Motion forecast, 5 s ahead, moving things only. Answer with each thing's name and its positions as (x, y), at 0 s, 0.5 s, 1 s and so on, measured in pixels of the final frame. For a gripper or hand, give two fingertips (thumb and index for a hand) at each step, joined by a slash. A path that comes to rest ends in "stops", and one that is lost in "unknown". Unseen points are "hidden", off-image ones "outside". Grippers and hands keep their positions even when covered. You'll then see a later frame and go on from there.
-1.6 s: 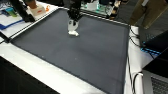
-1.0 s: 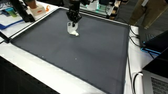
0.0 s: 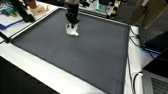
white plastic scraper: (72, 29) (72, 29) (71, 30) (72, 30) (72, 29) (73, 28) (73, 29) (74, 26) (82, 20) (86, 13) (91, 7)
gripper: (72, 28)/(72, 28) (72, 28)/(72, 29) (72, 29)/(72, 29) (72, 29)/(72, 29) (73, 28)/(73, 28) (74, 27)/(74, 28) (73, 29)/(73, 29) (75, 25)/(75, 26) (84, 19)/(84, 19) (87, 10)/(88, 10) (89, 8)/(90, 8)

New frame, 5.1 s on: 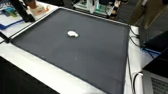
white plastic scraper: (92, 6) (98, 1) (100, 0) (99, 0) (97, 0) (97, 1) (110, 1) (145, 1) hidden hidden hidden
human hand: outside outside outside (160, 3)/(161, 5) (139, 1)/(139, 2) (103, 2)/(102, 4) (113, 2)/(110, 6) (145, 1)/(144, 3) outside outside (164, 6)/(164, 9)
gripper: (92, 6)/(93, 6) outside outside outside outside outside outside outside outside outside (74, 0)/(84, 4)

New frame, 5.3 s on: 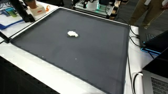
white plastic scraper: hidden hidden hidden hidden (164, 5) (165, 8) (165, 9) stops
human hand: (163, 7)/(161, 10) (162, 7)/(161, 9) (163, 7)/(161, 9) (163, 7)/(161, 9) (164, 7)/(161, 9) (166, 9)/(163, 13) (166, 10)/(163, 14) stops
gripper: (74, 6)/(84, 9) (75, 10)/(85, 12) (73, 15)/(81, 17) (72, 13)/(80, 17) (70, 13)/(77, 17) (71, 16)/(77, 20) (74, 19)/(80, 24) (72, 23)/(79, 28) (70, 25)/(76, 31) (69, 26)/(75, 33) (70, 28)/(76, 34)

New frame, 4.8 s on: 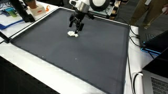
gripper: (70, 27)/(76, 34) (70, 28)/(76, 34) (73, 23)/(79, 29) (70, 19)/(76, 26) (70, 19)/(77, 26) (68, 17)/(76, 23) (67, 17)/(74, 22) (65, 21)/(69, 26) (64, 22)/(66, 28) (66, 26)/(67, 32) (70, 28)/(70, 33)

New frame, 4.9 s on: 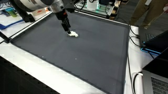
white plastic scraper: (166, 9) (166, 9) (165, 10) (164, 11) (162, 9) (161, 6) (159, 4) (147, 1) (127, 1) (107, 2) (104, 2)
human hand: (167, 10)/(164, 13) (167, 10)/(164, 13) (167, 11)/(164, 14) (166, 11)/(163, 15) (164, 9)/(161, 13) (161, 6)/(158, 9) (158, 3)/(156, 6) (148, 1)/(146, 3) (129, 2)/(127, 5) (111, 3)/(107, 9) (108, 3)/(103, 8)
gripper: (69, 28)/(70, 33) (69, 27)/(68, 33) (69, 26)/(69, 31) (79, 15)/(84, 20) (89, 4)/(97, 8) outside/(99, 4) outside outside outside outside outside

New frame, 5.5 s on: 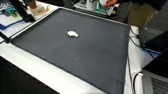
white plastic scraper: (103, 1) (103, 1) (103, 1) (101, 1) (88, 1) (81, 1) (74, 7) (71, 11) (69, 16) (69, 20) (69, 22)
human hand: (107, 2)/(102, 6) (132, 11)/(134, 14) outside outside outside outside outside outside outside outside outside
gripper: outside outside outside outside outside outside (74, 8)/(74, 8) (71, 11)/(71, 11) (68, 18)/(68, 18) (68, 21)/(68, 21) (69, 23)/(69, 23)

